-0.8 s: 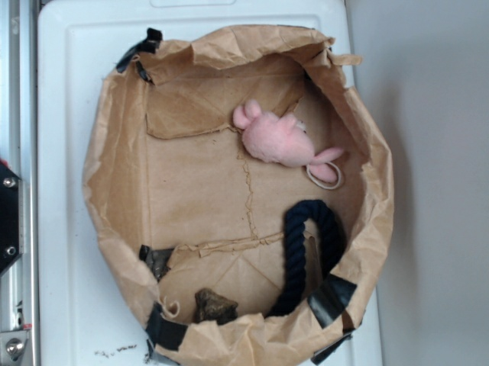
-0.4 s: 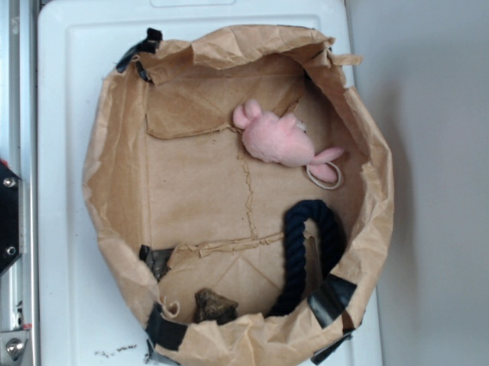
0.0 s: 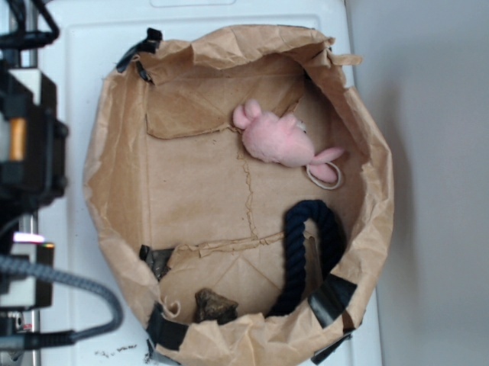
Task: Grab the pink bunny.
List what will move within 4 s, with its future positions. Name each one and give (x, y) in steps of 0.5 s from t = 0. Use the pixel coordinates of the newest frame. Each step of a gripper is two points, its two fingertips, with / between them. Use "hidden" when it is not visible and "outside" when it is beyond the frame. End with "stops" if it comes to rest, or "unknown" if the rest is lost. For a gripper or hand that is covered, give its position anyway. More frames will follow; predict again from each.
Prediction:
pink plush bunny: (283, 142) (283, 142) (283, 142) (283, 142) (283, 142) (283, 142) (287, 139) (266, 153) (244, 167)
robot gripper: (50, 271)/(55, 95) (10, 297)/(57, 138) (17, 295)/(64, 140) (100, 264)/(145, 130) (233, 213)/(275, 111) (257, 184)/(297, 100) (274, 154)/(290, 122) (246, 172)/(263, 130) (218, 190)/(236, 138)

